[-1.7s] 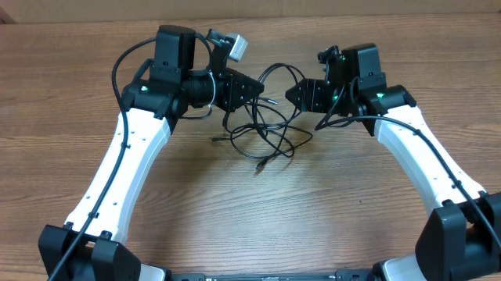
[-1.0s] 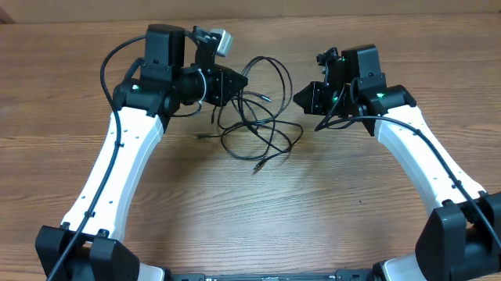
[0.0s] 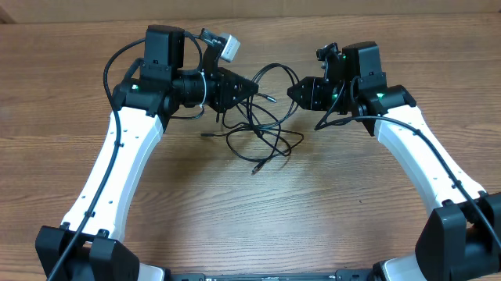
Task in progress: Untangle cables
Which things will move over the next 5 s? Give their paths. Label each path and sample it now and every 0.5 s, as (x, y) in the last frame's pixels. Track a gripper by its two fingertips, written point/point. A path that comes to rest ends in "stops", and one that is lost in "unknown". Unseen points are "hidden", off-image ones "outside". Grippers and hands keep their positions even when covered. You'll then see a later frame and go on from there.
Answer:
black cable with label tag: (261, 116) (264, 119) (267, 123) (268, 123) (268, 123) (268, 123) (268, 123) (268, 123) (268, 125) (262, 116) (257, 110)
thicker black USB cable: (261, 123) (261, 129) (260, 135) (260, 136) (260, 136) (260, 136) (260, 136) (260, 136) (261, 136) (258, 132) (254, 127)
robot's left gripper: (256, 88)/(256, 88) (249, 90)/(249, 90) (213, 100)/(231, 103) (211, 103)/(232, 105) (231, 126)/(239, 125) (230, 123)/(239, 122) (234, 121)/(243, 121) (231, 124)/(239, 123) (237, 127)/(237, 127) (248, 99)/(248, 99) (257, 82)/(257, 82)
robot's right gripper: (291, 93)/(300, 93) (296, 96)/(296, 96) (327, 72)/(327, 72) (329, 71)/(347, 71) (322, 83)/(342, 83) (322, 83)/(342, 84) (322, 85)/(342, 85) (322, 85)/(343, 86) (322, 85)/(343, 86) (309, 100)/(329, 102) (291, 111)/(309, 114)

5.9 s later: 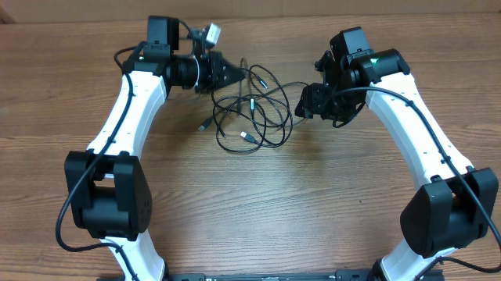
black cable with label tag: (252, 104) (247, 105) (239, 105) (239, 105) (239, 105) (242, 106) (251, 103) (275, 101) (291, 99) stops
thicker black USB cable: (247, 121) (245, 121) (244, 122) (244, 122) (244, 122) (247, 124) (250, 124) (275, 115) (291, 108) stops
thin black USB cable: (258, 112) (258, 110) (257, 110) (257, 110) (257, 110) (258, 113) (266, 118) (292, 116) (309, 114) stops
robot's left gripper: (245, 75)/(245, 75) (167, 124)/(182, 120) (149, 131)/(174, 126) (135, 134)/(160, 126) (138, 135)/(163, 127) stops
robot's right gripper: (299, 113)/(320, 116) (297, 110)/(325, 112) (260, 121)/(289, 116) (242, 125)/(267, 115) (241, 128)/(261, 118) (258, 133)/(258, 133) (282, 40)/(282, 40) outside outside (352, 44)/(392, 45) (321, 77)/(354, 84)

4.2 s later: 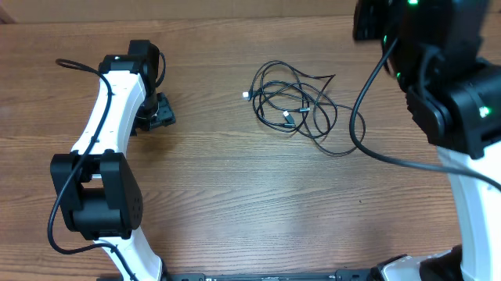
black cable with label tag: (291, 98) (291, 98) (291, 98) (290, 98) (290, 98) (286, 70) (282, 41) (338, 52) (410, 77) (465, 94) (465, 107)
thicker black USB cable: (291, 108) (291, 108) (291, 108) (291, 108) (291, 108) (294, 109) (297, 111) (303, 109) (311, 107) (317, 105) (317, 105)
thin black USB cable: (309, 114) (309, 114) (309, 114) (309, 114) (309, 114) (310, 112) (310, 110) (310, 108) (311, 106) stops
robot's right gripper: outside (337, 60)/(373, 63) (315, 92)/(345, 99) (301, 106)/(319, 110) (286, 100)/(286, 100) outside outside outside outside outside outside

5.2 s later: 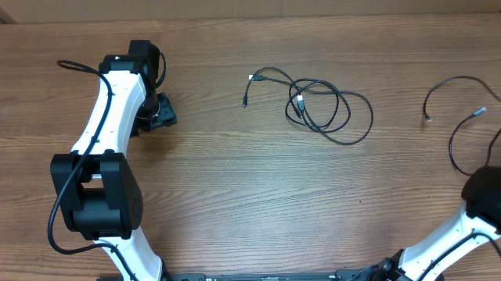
black cable with label tag: (470, 121) (459, 122) stops
thicker black USB cable: (317, 105) (317, 105) (317, 105) (317, 105) (317, 105) (317, 105) (317, 105) (317, 105) (317, 105) (314, 107) (296, 117)
robot's right gripper: outside outside (499, 81)/outside (448, 61)/(472, 85) (385, 66)/(420, 80) (343, 107)/(381, 115) (301, 112)/(335, 117) (301, 102)/(327, 125) (310, 106)/(331, 134) (320, 122)/(320, 123) (293, 122)/(293, 122)

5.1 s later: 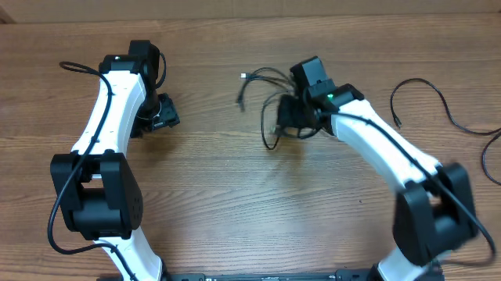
thicker black USB cable: (293, 119) (297, 114) (364, 62) (427, 99) (436, 112) (438, 128) (438, 128) (438, 128) (438, 128) (436, 127) (430, 125)
robot's right gripper: (281, 115)/(281, 115) (284, 73)/(284, 73) (417, 25)/(417, 25) outside outside (453, 82)/(475, 110) (366, 111)/(394, 132) (346, 119)/(369, 141) (343, 123)/(358, 143) (342, 124)/(351, 138) (333, 131)/(333, 131)

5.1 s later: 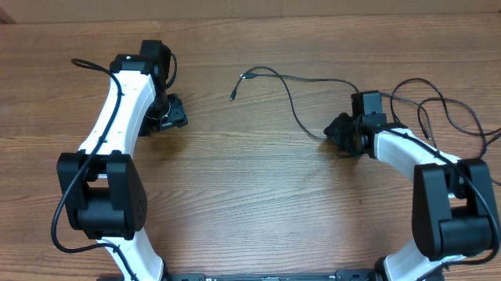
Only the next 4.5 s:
thicker black USB cable: (429, 125) (407, 114) (404, 116) (404, 116) (404, 116) (404, 116) (404, 116) (404, 116) (406, 114) (408, 113)
thin black USB cable: (302, 98) (309, 96) (354, 129) (368, 139) (368, 139) (368, 139) (368, 139) (366, 139) (383, 114) (400, 89)
robot's right gripper: (332, 136)/(332, 136) (356, 79)/(356, 79) (489, 63)/(489, 63) (492, 72)/outside (422, 125)/(448, 150) (419, 149)/(443, 174) (418, 147)/(439, 168) (415, 162)/(417, 165) (432, 125)/(432, 125) (454, 50)/(454, 50)

